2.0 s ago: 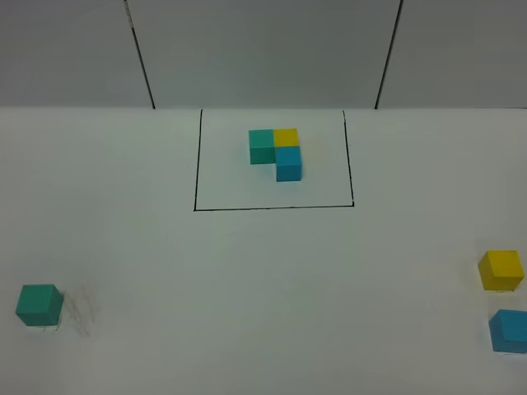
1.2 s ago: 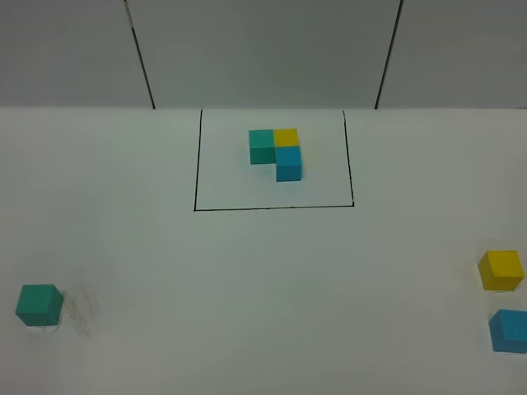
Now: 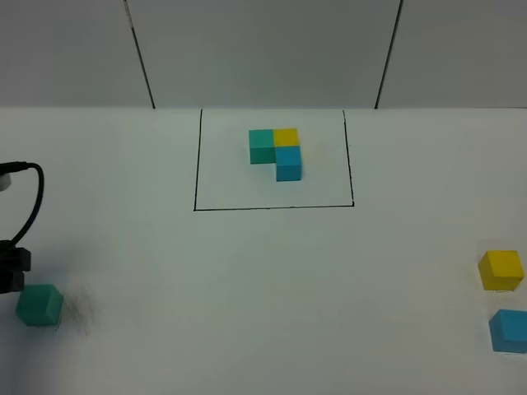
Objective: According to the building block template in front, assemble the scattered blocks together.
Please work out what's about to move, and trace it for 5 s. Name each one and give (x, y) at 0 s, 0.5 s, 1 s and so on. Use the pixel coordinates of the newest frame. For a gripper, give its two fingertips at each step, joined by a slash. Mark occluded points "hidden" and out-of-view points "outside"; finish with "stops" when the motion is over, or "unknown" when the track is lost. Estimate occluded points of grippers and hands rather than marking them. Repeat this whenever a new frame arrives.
green cube: (40, 304) (40, 304) (40, 304) (42, 302) (116, 263) (249, 258) (258, 271) (263, 269) stops
left gripper: (18, 288)/(0, 292) (66, 296)/(7, 304) (69, 298)/(8, 304) (67, 310)/(21, 313) (125, 276)/(105, 260) (246, 279)/(247, 247) (255, 289)/(257, 257) (250, 267)/(258, 236) (213, 193)/(241, 164) outside outside

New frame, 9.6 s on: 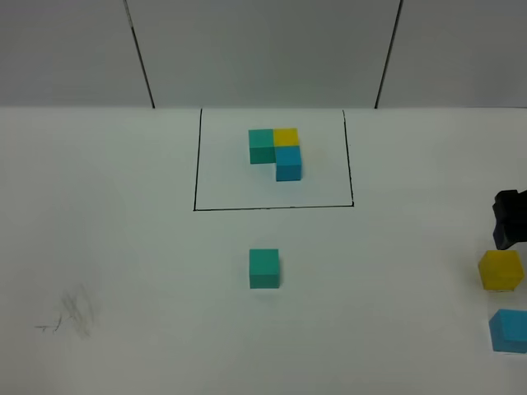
yellow cube: (501, 270) (501, 270) (501, 270) (501, 271) (467, 247) (372, 246) (315, 259) (302, 254) (296, 257) (294, 264) (293, 267)
right gripper: (501, 246)/(525, 240) (487, 258)/(525, 251) (473, 271)/(525, 261) (481, 278)/(525, 269) (457, 259)/(484, 246) (372, 263)/(377, 236) (317, 277)/(316, 247) (304, 272)/(303, 242) (299, 275)/(298, 245) (297, 282)/(296, 252) (302, 270)/(293, 243)

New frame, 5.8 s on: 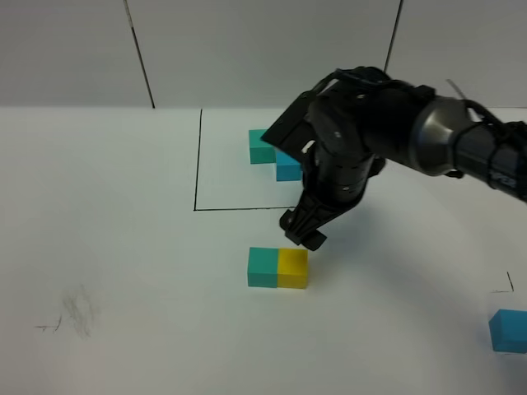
blue cube: (511, 331) (511, 331) (511, 331) (511, 331) (514, 334) (476, 311) (419, 307) (360, 308) (301, 310) (294, 304) (287, 298)
right gripper: (313, 245)/(289, 221) (438, 279)/(487, 265) (480, 315)/(525, 311) (484, 333)/(525, 331) (496, 344)/(525, 340) (460, 322)/(497, 319) (401, 316)/(441, 315) (341, 317)/(382, 316) (281, 318)/(322, 318) (274, 312)/(315, 311) (267, 306)/(308, 305)

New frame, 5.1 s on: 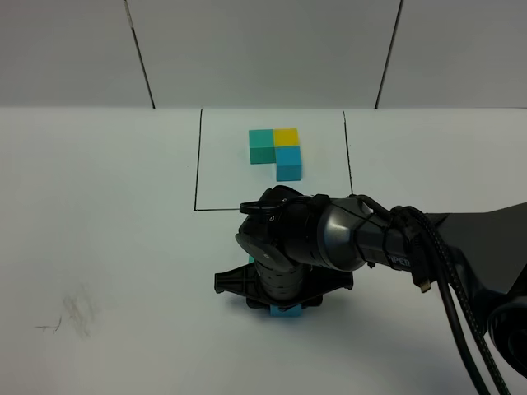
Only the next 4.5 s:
right gripper: (265, 304)/(306, 304) (267, 304)/(308, 304) (270, 304)/(310, 304) (275, 295)/(335, 288) (286, 273)/(390, 253) (473, 156)/(463, 120) outside outside outside outside

